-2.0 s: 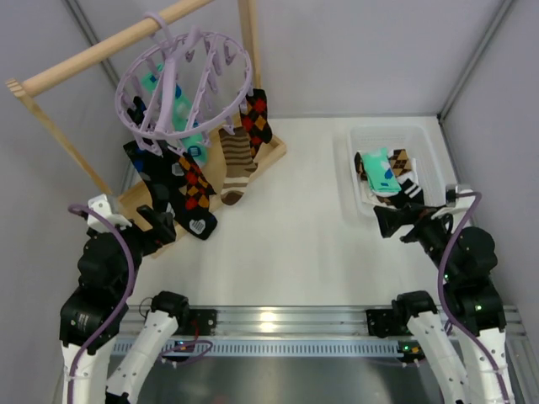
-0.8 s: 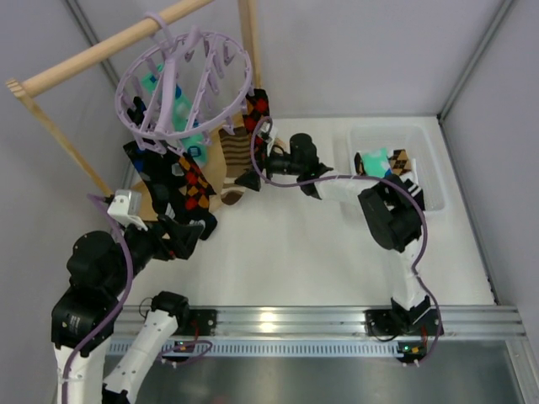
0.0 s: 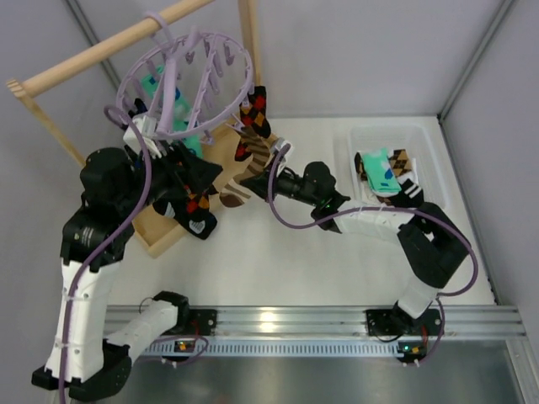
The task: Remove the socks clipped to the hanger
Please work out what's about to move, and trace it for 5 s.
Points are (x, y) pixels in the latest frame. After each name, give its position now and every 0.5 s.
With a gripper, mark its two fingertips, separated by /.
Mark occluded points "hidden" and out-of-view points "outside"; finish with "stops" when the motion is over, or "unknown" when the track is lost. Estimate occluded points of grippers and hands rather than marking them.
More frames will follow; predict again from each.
brown striped sock: (248, 167) (240, 181) (238, 185) (236, 187) (233, 192) (230, 198) (264, 219) hidden (402, 155) hidden (401, 147)
red and orange argyle sock: (254, 121) (257, 124) (257, 133) (256, 136) (255, 134) (258, 139) (255, 135) (259, 117) (251, 124) (260, 130) (254, 130)
robot's left gripper: (194, 169)/(220, 166) (225, 161)/(261, 161) (214, 145)/(253, 140) (194, 139)/(229, 131) (196, 138)/(226, 130) (208, 134)/(215, 132) (207, 138)/(227, 132) (210, 165)/(245, 162) (175, 194)/(208, 195) (148, 208)/(181, 200) (126, 218)/(157, 202)
robot's right gripper: (240, 181)/(241, 181) (234, 199)/(235, 199) (235, 202)/(235, 202) (235, 202)/(235, 202) (231, 207)/(232, 206) (228, 211)/(228, 211) (259, 212)/(259, 212) (371, 145)/(372, 145) (383, 156)/(404, 158) (292, 163)/(315, 149) (210, 199)/(225, 176)

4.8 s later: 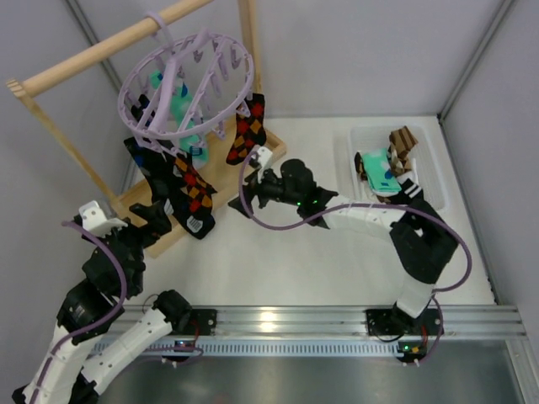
red and orange argyle sock: (195, 181) (193, 180) (204, 186) (215, 197) (217, 204) (215, 207) (213, 209) (232, 202) (320, 180) (396, 163) (401, 165)
red and orange argyle sock: (248, 130) (265, 128) (256, 129) (257, 130) (256, 122) (256, 123) (255, 121) (256, 122) (257, 123) (257, 122) (254, 120)
robot's left gripper: (128, 217)/(159, 202) (128, 217)/(159, 200) (127, 177)/(160, 161) (161, 155)/(197, 143) (161, 160)/(196, 146) (167, 157)/(197, 144) (175, 147)/(187, 141) (183, 144)/(190, 141) (185, 143)/(192, 140) (174, 158)/(201, 151) (185, 199)/(214, 207)
robot's right gripper: (229, 202)/(244, 180) (203, 188)/(206, 182) (217, 189)/(218, 188) (227, 203)/(227, 202) (228, 205)/(228, 205) (225, 211)/(225, 210) (223, 214)/(223, 214) (239, 212)/(239, 212) (335, 185)/(336, 185) (424, 146)/(424, 146) (397, 154)/(428, 162)

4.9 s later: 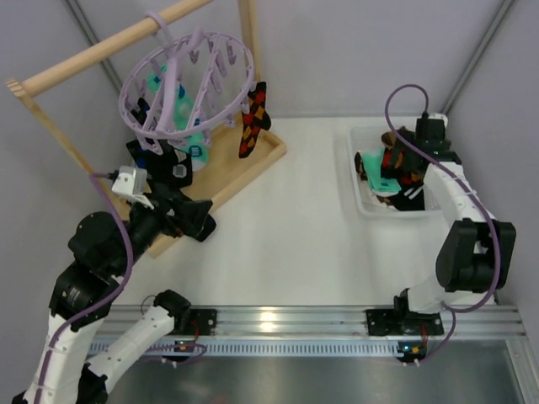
red and orange argyle sock: (253, 119) (256, 128) (256, 135) (256, 141) (246, 152) (227, 166) (209, 179) (202, 183) hidden (207, 190) (235, 224)
mint green patterned sock: (182, 117) (185, 117) (186, 117) (182, 119) (186, 117) (204, 113) (218, 113) (218, 114) (222, 117) (224, 119) (226, 120)
purple round clip hanger: (187, 86) (187, 87) (186, 88) (180, 90) (183, 91) (184, 92) (177, 94) (173, 96) (174, 97) (174, 96) (178, 94)
black sock with blue marks: (170, 190) (168, 187) (168, 186) (164, 184) (168, 185) (177, 177) (178, 162) (168, 151) (162, 145) stops
black sock with white patch: (162, 144) (163, 143) (163, 143) (160, 144) (163, 142) (175, 136) (184, 132) (184, 132) (185, 132) stops
robot's left gripper: (182, 194)/(211, 200) (199, 219)/(225, 231) (201, 219)/(227, 232) (199, 219)/(225, 230) (190, 182)/(217, 184) (183, 147)/(215, 140) (177, 147)/(214, 139) (174, 145)/(213, 138) (177, 146)/(204, 141) (183, 145)/(190, 143) (187, 146)/(194, 145)
robot's right gripper: (397, 160)/(425, 167) (316, 139)/(339, 129) (257, 144)/(274, 129) (256, 147)/(256, 147) (245, 166)/(246, 165) (229, 195)/(229, 194) (213, 202)/(213, 202) (207, 204)/(207, 204) (202, 209)/(202, 208) (202, 214)/(203, 213) (231, 220)/(232, 220)

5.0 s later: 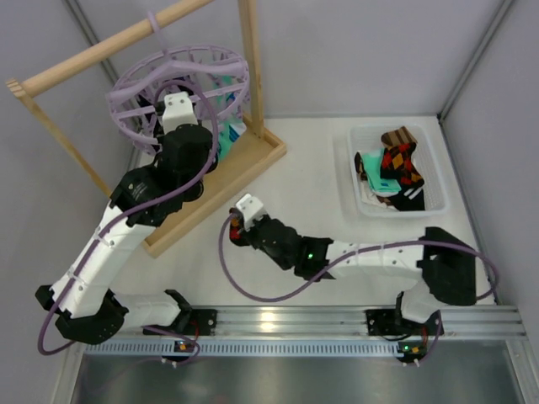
red and orange argyle sock: (239, 229) (334, 188) (397, 167) hidden hidden (404, 166) stops
mint green patterned sock: (226, 120) (226, 119) (228, 120) (230, 124) (230, 126) (229, 126) (235, 132) (263, 117) (278, 147) (252, 177) (242, 189)
purple round clip hanger: (179, 94) (179, 94) (178, 96) (175, 97) (174, 98) (174, 98) (170, 100) (178, 96) (168, 101) (165, 95) (164, 94)
black sock with blue marks: (164, 145) (164, 145) (165, 146) (168, 148) (169, 150) (169, 150) (169, 150) (172, 147) (188, 145) (225, 132) (228, 130)
black sock with white patch: (189, 131) (189, 131) (191, 132) (194, 134) (195, 135) (195, 135) (196, 137) (199, 133) (220, 135) (238, 127) (239, 127)
robot's left gripper: (187, 147)/(199, 145) (204, 163)/(240, 164) (169, 202)/(205, 203) (146, 219)/(179, 212) (139, 221)/(171, 211) (141, 221)/(173, 211) (141, 221)/(173, 211) (149, 219)/(182, 211) (191, 211)/(223, 210) (191, 185)/(222, 184) (202, 148)/(237, 142)
robot's right gripper: (244, 216)/(244, 216) (370, 152)/(371, 152) (389, 162)/(392, 162) (387, 139)/(418, 144) (279, 155)/(298, 142) (235, 136)/(250, 123) (238, 136)/(238, 136) (259, 125)/(260, 125) (290, 164)/(290, 164) (257, 201)/(258, 200) (238, 211)/(238, 211)

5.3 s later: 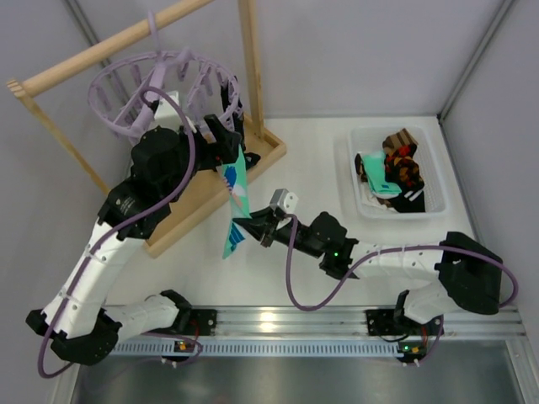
mint green patterned sock: (236, 196) (233, 208) (223, 206) (209, 205) (225, 202) (238, 201) (239, 210) (238, 212) (235, 202) (211, 197) (194, 193)
purple round clip hanger: (163, 94) (168, 92) (165, 92) (160, 93) (162, 92) (165, 91) (169, 93) (174, 92) (168, 89) stops
robot's left gripper: (206, 140)/(238, 135) (214, 141)/(241, 139) (191, 143)/(221, 139) (177, 160)/(209, 156) (200, 148)/(230, 145) (209, 148)/(238, 144) (205, 139)/(233, 137) (213, 133)/(239, 133) (190, 153)/(218, 148) (159, 175)/(189, 168) (163, 148)/(199, 141)
robot's right gripper: (233, 217)/(234, 216) (231, 224)/(231, 223) (228, 220)/(228, 219) (204, 226)/(205, 225) (225, 222)/(225, 222) (235, 216)/(235, 215) (237, 226)/(237, 226) (238, 231)/(238, 230) (234, 217)/(235, 217) (204, 216)/(204, 215) (190, 221)/(190, 221)

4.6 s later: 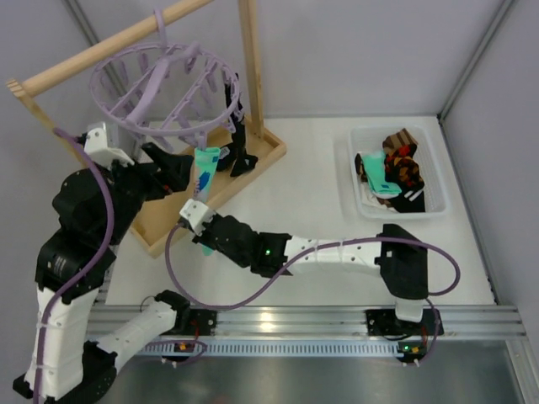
mint green patterned sock: (205, 196) (191, 192) (181, 193) (178, 199) (177, 202) (177, 202) (177, 203) (186, 206) (233, 204) (301, 170) (358, 168)
robot's left gripper: (158, 163)/(191, 155) (151, 153)/(189, 145) (141, 156)/(180, 148) (150, 152)/(189, 147) (148, 150)/(182, 148) (148, 151)/(176, 148) (149, 151)/(168, 148) (153, 150)/(163, 148) (156, 151)/(168, 149) (148, 179)/(186, 171) (174, 222)/(206, 221)
robot's right gripper: (198, 219)/(199, 219) (186, 218)/(186, 218) (170, 215)/(170, 215) (168, 216)/(168, 216) (167, 219)/(168, 218) (167, 219)/(167, 219) (168, 221)/(168, 221) (170, 226)/(170, 225) (222, 238)/(222, 237) (325, 168)/(326, 168) (407, 145)/(407, 145)

